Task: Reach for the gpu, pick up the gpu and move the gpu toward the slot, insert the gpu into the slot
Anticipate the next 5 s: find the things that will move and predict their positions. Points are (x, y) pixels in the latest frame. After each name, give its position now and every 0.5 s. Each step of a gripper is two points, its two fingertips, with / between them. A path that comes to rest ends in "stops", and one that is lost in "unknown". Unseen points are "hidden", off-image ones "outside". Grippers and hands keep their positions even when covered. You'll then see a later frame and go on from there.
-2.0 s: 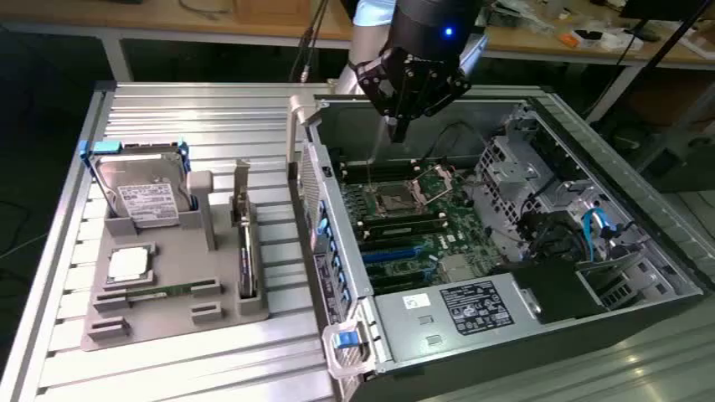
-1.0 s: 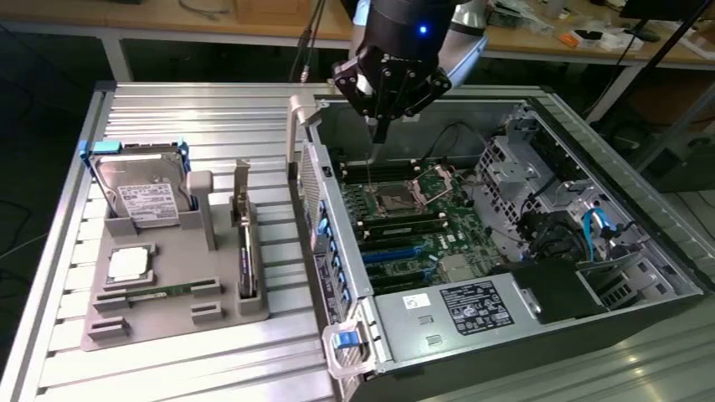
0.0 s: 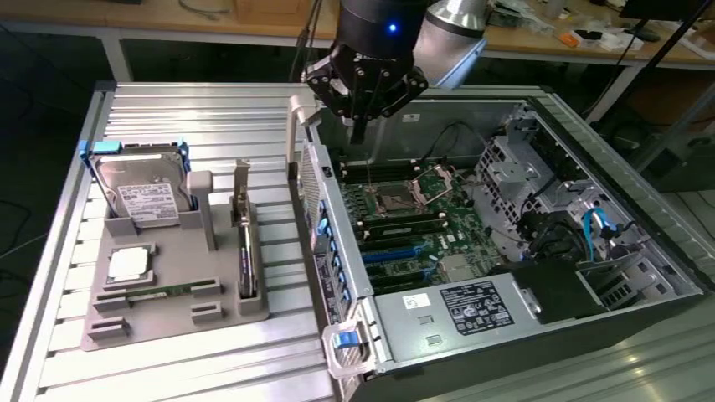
gripper: (354, 138)/(353, 138) (341, 139)/(341, 139) (328, 139)/(327, 139) (314, 140)/(313, 140) (297, 141)/(297, 141) (281, 142)/(281, 142) (264, 143)/(264, 143) (248, 144)/(247, 144) (231, 144)/(230, 144) (223, 145)/(223, 145) (223, 145)/(223, 145)

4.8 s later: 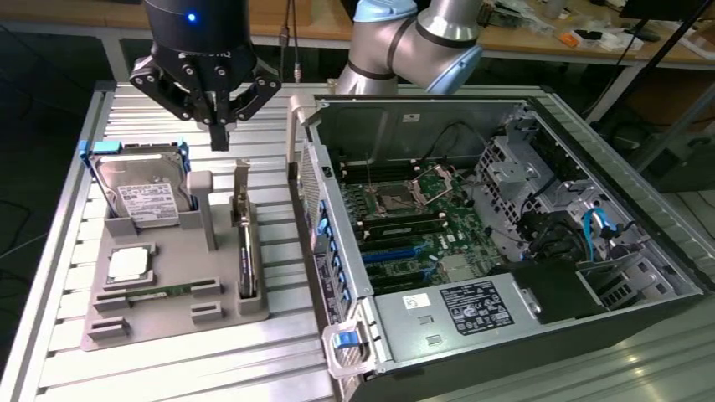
gripper: (223, 145)/(223, 145) (223, 145)/(223, 145) (226, 145)/(220, 145) (235, 145)/(209, 145) (233, 149)/(207, 151) (234, 163)/(208, 165) (233, 171)/(207, 173) (241, 182)/(215, 184) (248, 192)/(224, 194) (252, 199)/(227, 202) (252, 204)/(228, 207)

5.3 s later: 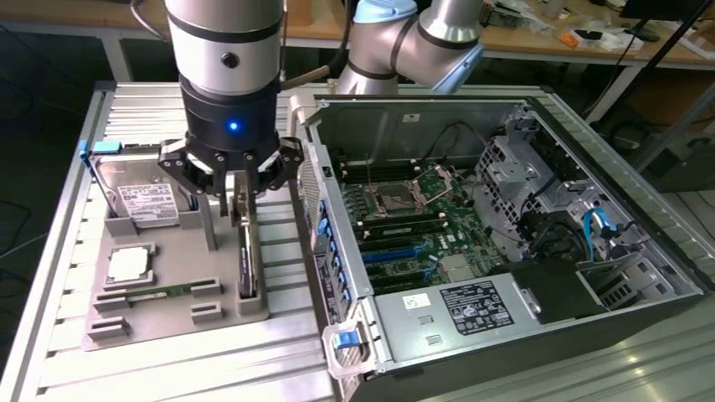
gripper: (253, 208)/(229, 210) (254, 213)/(230, 214) (254, 217)/(231, 219) (255, 221)/(232, 223) (256, 225)/(234, 227) (257, 228)/(235, 229) (257, 229)/(234, 230) (260, 230)/(232, 231) (261, 232)/(233, 234) stops

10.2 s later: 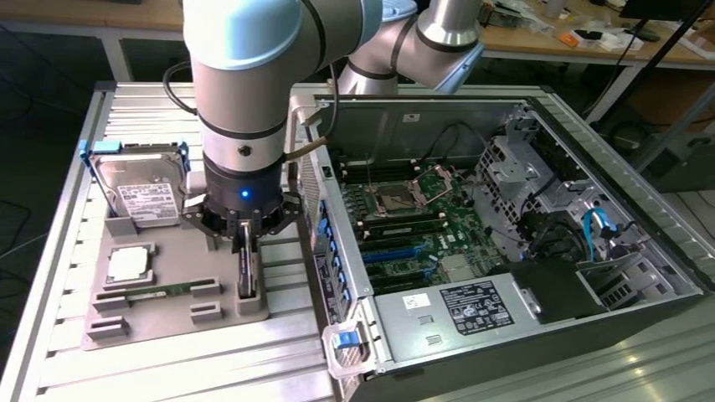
graphics card: (245, 239) (245, 239) (244, 234) (244, 227) (244, 221) (243, 214) (242, 207) (242, 200) (241, 193) (240, 186) (240, 178)
gripper: (255, 245)/(241, 246) (255, 244)/(241, 245) (254, 237)/(240, 238) (254, 231)/(240, 232) (254, 224)/(239, 225) (253, 217)/(238, 218) (253, 212)/(238, 213) (253, 203)/(237, 204) (252, 195)/(236, 196) (252, 188)/(235, 188) (251, 178)/(234, 179)

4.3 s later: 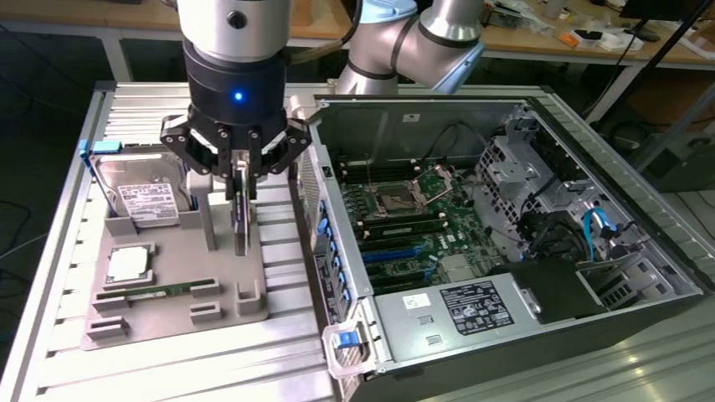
graphics card: (240, 189) (240, 181) (240, 173) (239, 164) (238, 154) (238, 145) (238, 137) (238, 128) (237, 118) (250, 118) (264, 118)
gripper: (252, 191)/(235, 191) (252, 183)/(235, 183) (251, 173)/(233, 173) (250, 164)/(233, 164) (250, 155)/(232, 155) (249, 146)/(231, 146) (249, 138)/(230, 138) (249, 124)/(229, 124) (250, 118)/(230, 117) (261, 118)/(241, 118) (273, 119)/(253, 118)

